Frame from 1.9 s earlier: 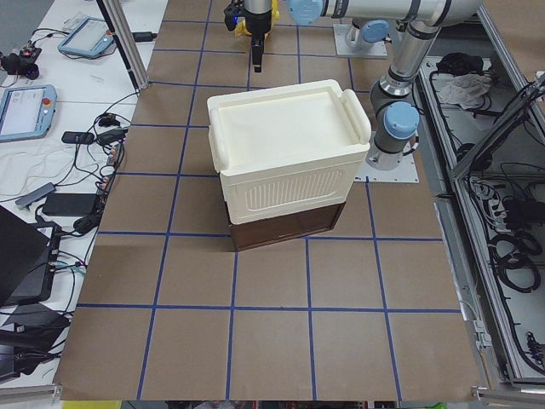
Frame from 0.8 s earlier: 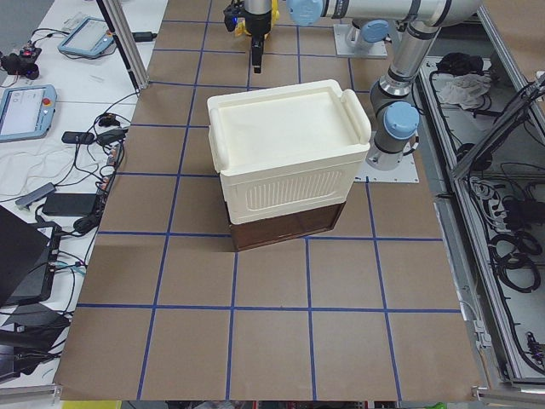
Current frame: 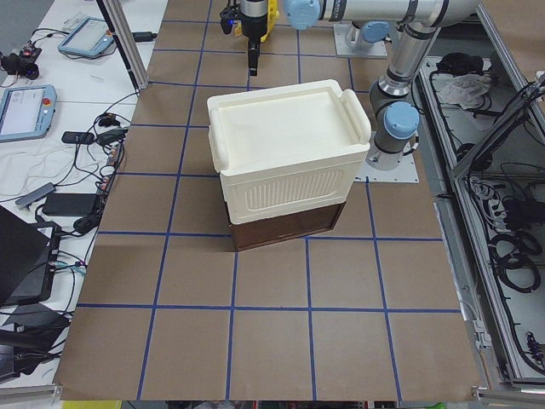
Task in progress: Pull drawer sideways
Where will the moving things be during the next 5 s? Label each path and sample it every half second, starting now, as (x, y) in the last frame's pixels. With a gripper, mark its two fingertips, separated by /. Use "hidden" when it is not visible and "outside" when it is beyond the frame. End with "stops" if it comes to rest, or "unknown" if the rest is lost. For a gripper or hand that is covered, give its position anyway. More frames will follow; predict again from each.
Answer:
black two-finger gripper: (253, 76)/(253, 71) (248, 87)/(248, 82) (245, 102)/(245, 96) (243, 119)/(243, 112) (244, 126)/(244, 120) (246, 130)/(245, 123) (247, 133)/(246, 126) (248, 134)/(247, 127) stops

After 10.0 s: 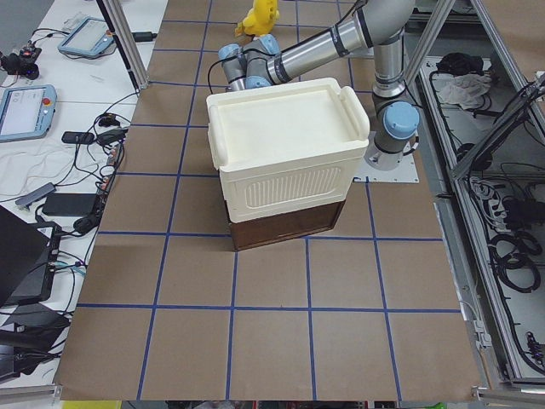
black two-finger gripper: (251, 135)/(251, 131) (251, 134)/(251, 131) (251, 133)/(251, 129) (251, 131)/(251, 128) (251, 129)/(251, 126) (251, 128)/(251, 125) (251, 126)/(251, 123) (251, 123)/(251, 120) (251, 121)/(251, 118) stops

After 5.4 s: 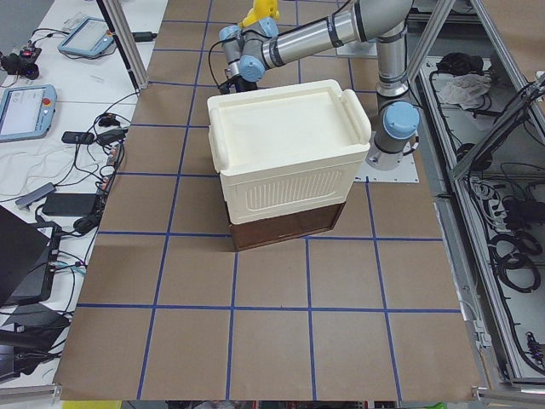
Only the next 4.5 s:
black two-finger gripper: (250, 118)/(250, 112) (250, 116)/(249, 110) (250, 113)/(249, 107) (250, 109)/(249, 102) (250, 104)/(249, 97) (248, 95)/(248, 88) (244, 74)/(244, 68) (243, 61)/(243, 56) (248, 65)/(248, 60) (251, 68)/(251, 63)

